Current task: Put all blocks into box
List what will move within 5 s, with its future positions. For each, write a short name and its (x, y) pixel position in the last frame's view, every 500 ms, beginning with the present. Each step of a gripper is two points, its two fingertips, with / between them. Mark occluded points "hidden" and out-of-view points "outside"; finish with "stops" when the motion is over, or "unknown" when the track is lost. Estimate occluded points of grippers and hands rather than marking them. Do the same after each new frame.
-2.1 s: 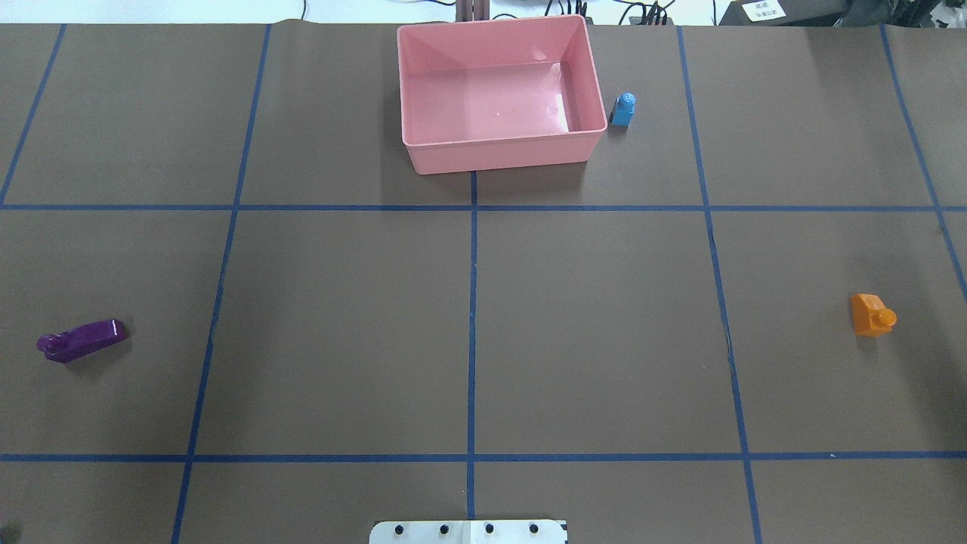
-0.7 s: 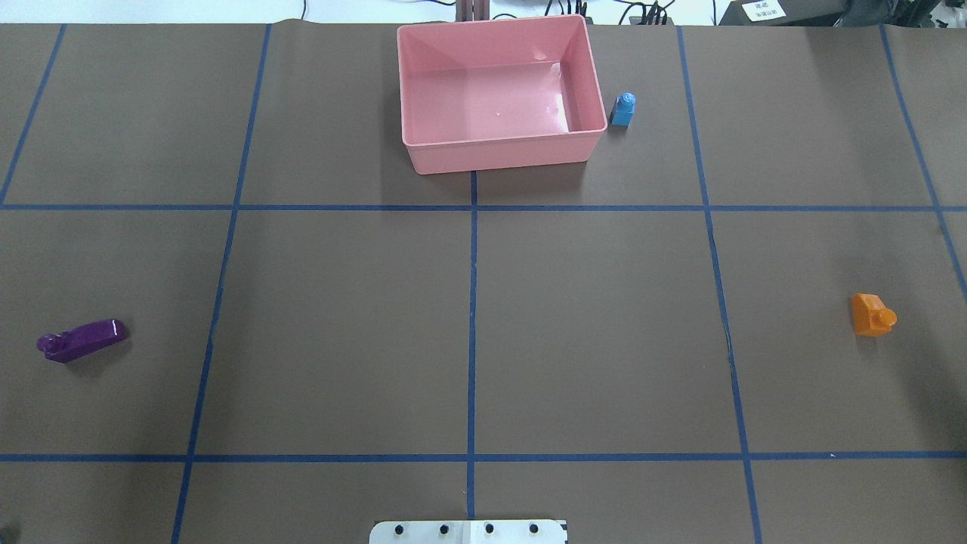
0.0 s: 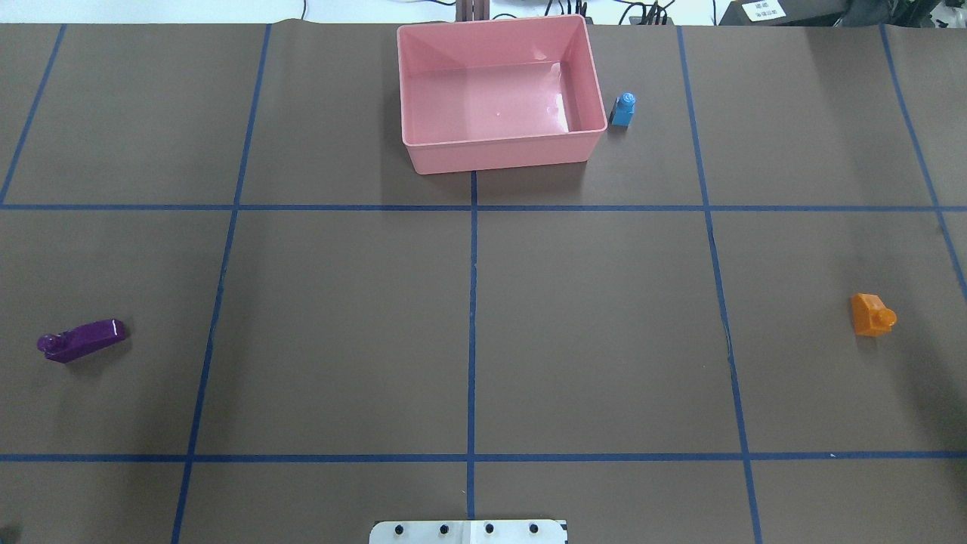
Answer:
purple block: (83, 340) (83, 340) (83, 340) (83, 340) (85, 339) (109, 327) (207, 261) (313, 186) (403, 118) (458, 92) (459, 118)
orange block: (872, 314) (872, 314) (872, 314) (872, 314) (872, 314) (872, 314) (872, 314) (872, 314) (870, 314) (841, 292) (781, 239)
robot's left gripper: outside outside/(25, 318) (34, 305)/(61, 351) (47, 322)/(71, 367) (59, 331)/(74, 362) (81, 330)/(92, 346) (185, 274)/(199, 286) (302, 190)/(321, 197) (395, 113)/(416, 117) (453, 75)/(475, 77) (440, 66)/(474, 69)
robot's right gripper: outside (957, 275)/outside (937, 283)/outside (921, 284)/outside (874, 271)/(922, 263) (841, 277)/(891, 272) (829, 294)/(880, 293) (832, 307)/(885, 307) (838, 316)/(881, 317) (837, 312)/(856, 312) (760, 240)/(780, 243)

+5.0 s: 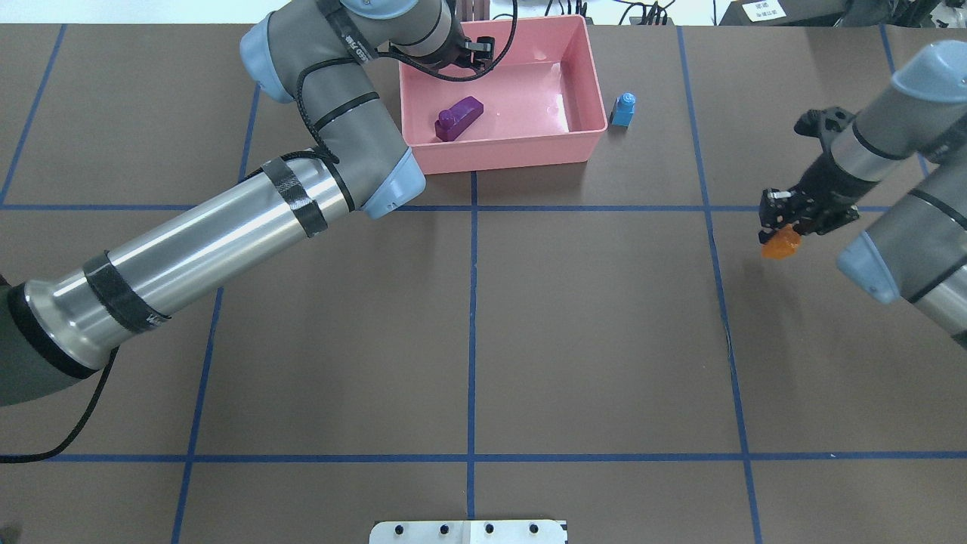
orange block: (781, 239) (659, 114) (594, 99) (538, 102) (527, 118) stops
long blue block: hidden hidden hidden hidden hidden hidden hidden hidden hidden (39, 503) (128, 428)
robot's left gripper: (440, 66)/(474, 69) (407, 93)/(462, 97) (325, 151)/(377, 157) (206, 262)/(256, 280) (111, 379)/(158, 411) (21, 443)/(63, 487) outside/(2, 541) outside outside outside (126, 420)/(144, 433)
robot's right gripper: (760, 240)/(780, 243) (642, 113)/(661, 121) (545, 45)/(562, 57) (499, 43)/(527, 65) (505, 31)/(549, 67) (558, 54)/(604, 87) (628, 64)/(675, 94) (723, 94)/(772, 120) (734, 102)/(784, 128) (750, 116)/(800, 142) (847, 194)/(902, 211)

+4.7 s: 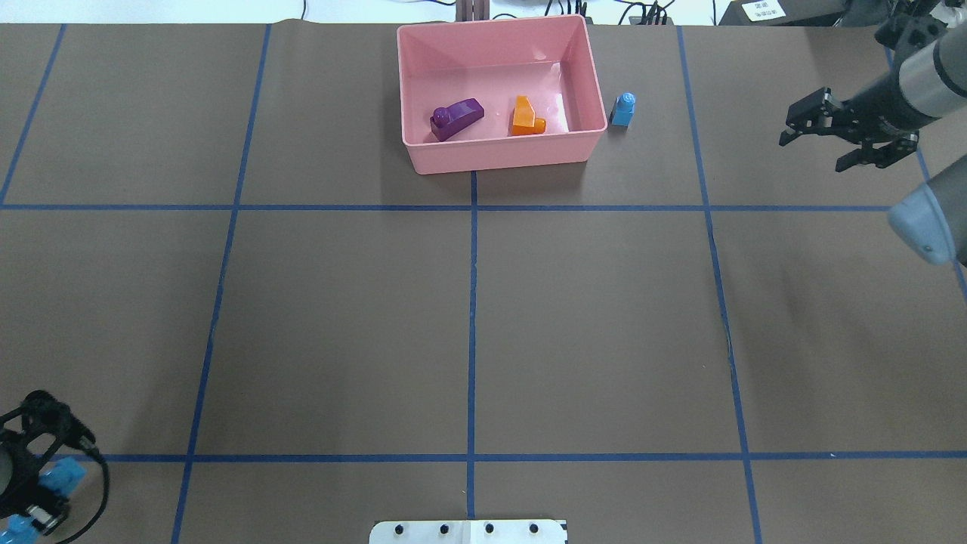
long blue block: (39, 503) (194, 371) (331, 251) (421, 150) (483, 64) (478, 45) (490, 71) (499, 94) (492, 96) stops
green block: hidden hidden hidden hidden hidden hidden hidden hidden hidden (849, 207) (691, 138)
robot's left gripper: (30, 493)/(47, 509) (186, 361)/(206, 372) (330, 229)/(353, 233) (443, 124)/(465, 121) (467, 48)/(488, 42) (451, 20)/(472, 15) (433, 14)/(486, 4) (420, 31)/(478, 21) (295, 76)/(356, 87) (87, 97)/(147, 122) outside
robot's right gripper: (783, 144)/(834, 168) (906, 245)/(964, 256) outside outside outside outside outside outside outside (813, 178)/(829, 180) (623, 78)/(644, 81)

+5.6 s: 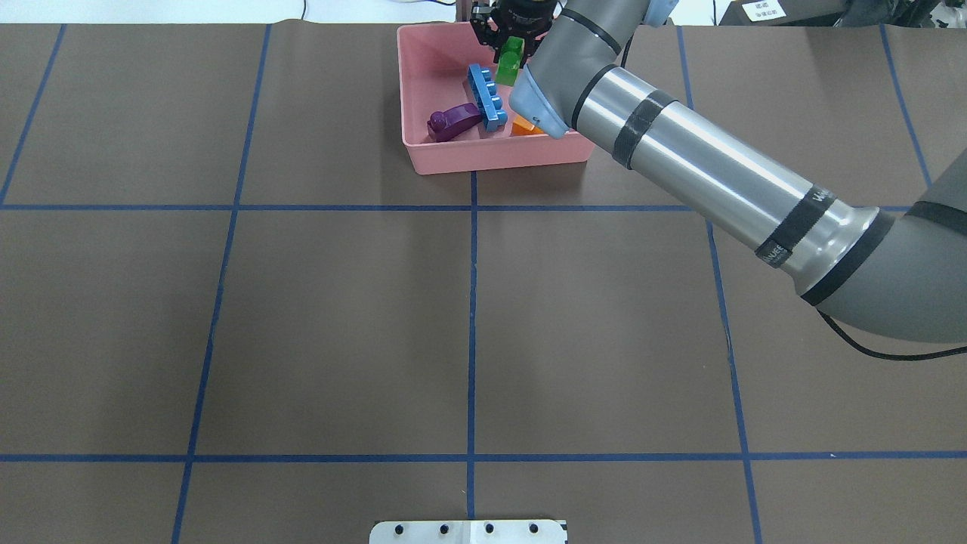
green block: (511, 60) (504, 108) (505, 130) stops
small blue block: hidden (623, 109) (623, 109) (623, 109) (624, 109) (624, 109) (630, 104) (621, 41) (572, 46) (532, 79) (518, 95)
robot's right gripper: (500, 58)/(521, 62) (523, 26)/(576, 43) (616, 44)/(666, 62) (621, 93)/(666, 108) (616, 108)/(658, 121) (609, 108)/(648, 120) (619, 106)/(636, 112) (617, 42)/(635, 50) (534, 61)/(554, 69) (544, 39)/(598, 59) (735, 82)/(796, 92)

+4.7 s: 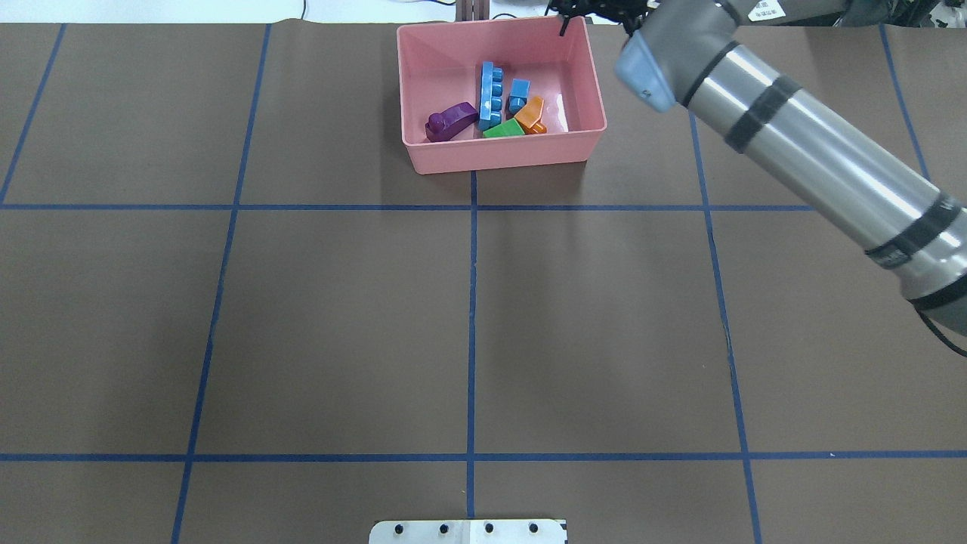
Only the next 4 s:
robot's right gripper: (615, 42)/(672, 59) (828, 114)/(890, 119) outside outside outside outside outside outside outside

